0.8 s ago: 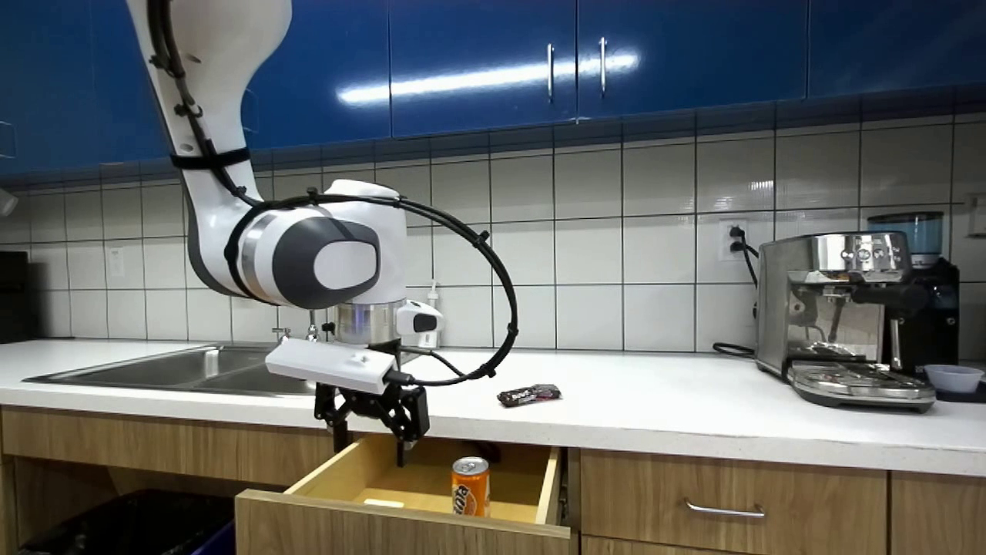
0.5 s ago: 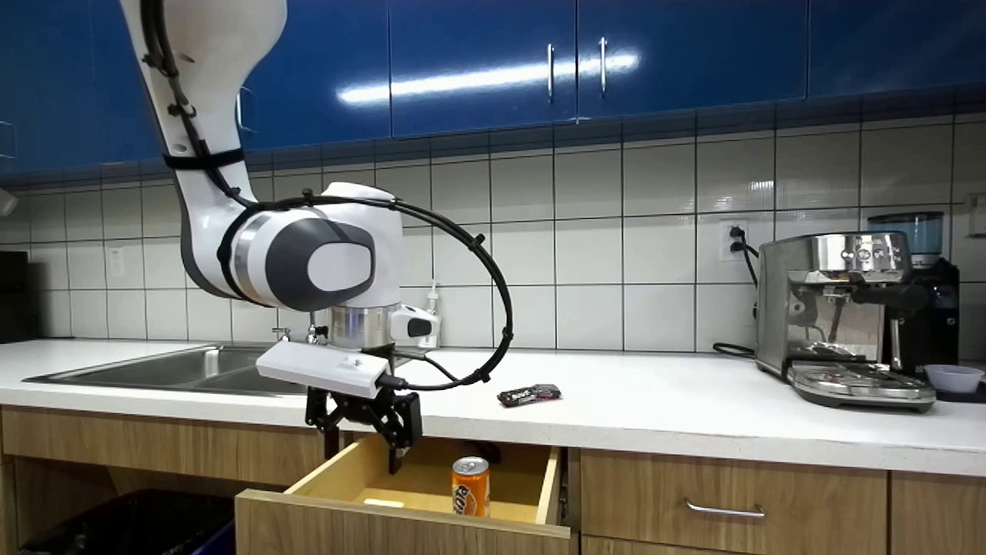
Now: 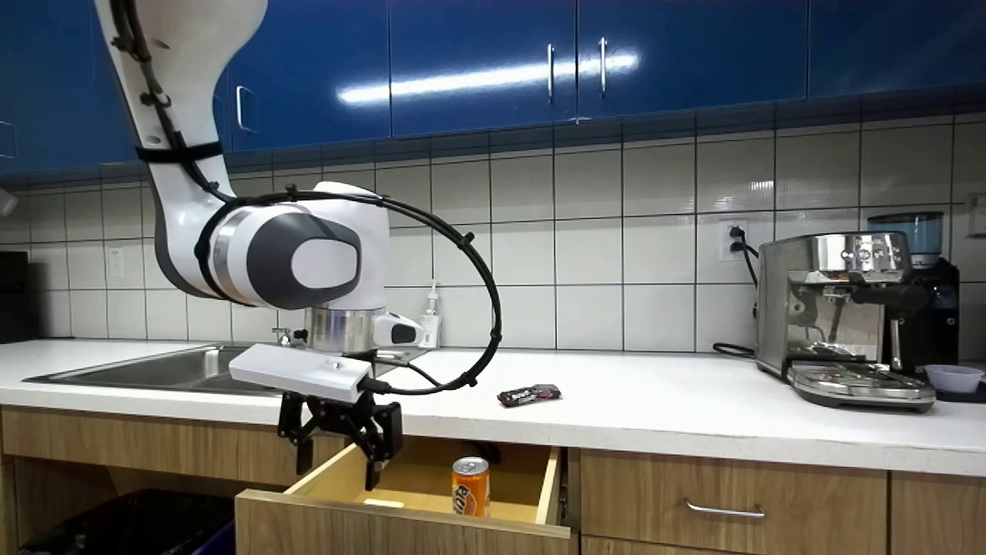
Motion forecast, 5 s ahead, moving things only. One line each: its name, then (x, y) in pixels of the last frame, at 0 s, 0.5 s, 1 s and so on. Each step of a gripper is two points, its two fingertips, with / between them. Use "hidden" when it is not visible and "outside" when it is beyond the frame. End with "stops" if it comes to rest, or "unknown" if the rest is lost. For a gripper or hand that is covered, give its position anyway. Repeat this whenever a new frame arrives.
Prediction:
gripper: (371, 484)/(306, 473) (372, 485)/(303, 479) (356, 502)/(287, 489) (354, 519)/(285, 503) (356, 532)/(287, 516) (372, 535)/(302, 524) (390, 533)/(319, 530) (400, 532)/(330, 530) (405, 524)/(339, 520) (411, 516)/(348, 511) (418, 508)/(357, 503)

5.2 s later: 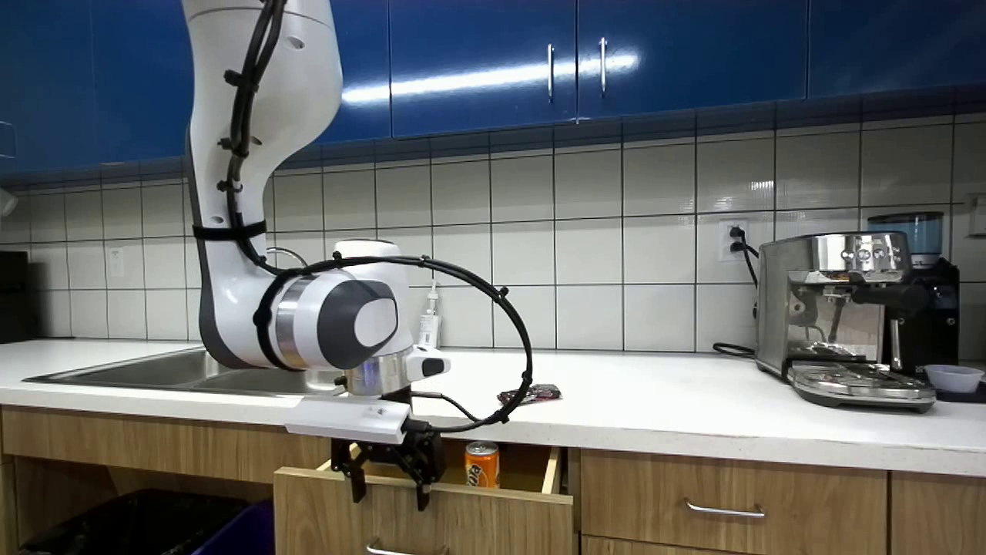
wooden drawer with metal handle: (433, 504) (437, 501) (441, 499) (445, 496) stops
gripper: (421, 505)/(360, 500) (429, 497)/(371, 493) (441, 490)/(385, 486) (450, 484)/(395, 480) (457, 479)/(404, 475) (457, 477)/(404, 472) (434, 449)/(380, 443) (426, 415)/(372, 409) (429, 397)/(375, 388) (453, 384)/(398, 377) (453, 384)/(398, 377)

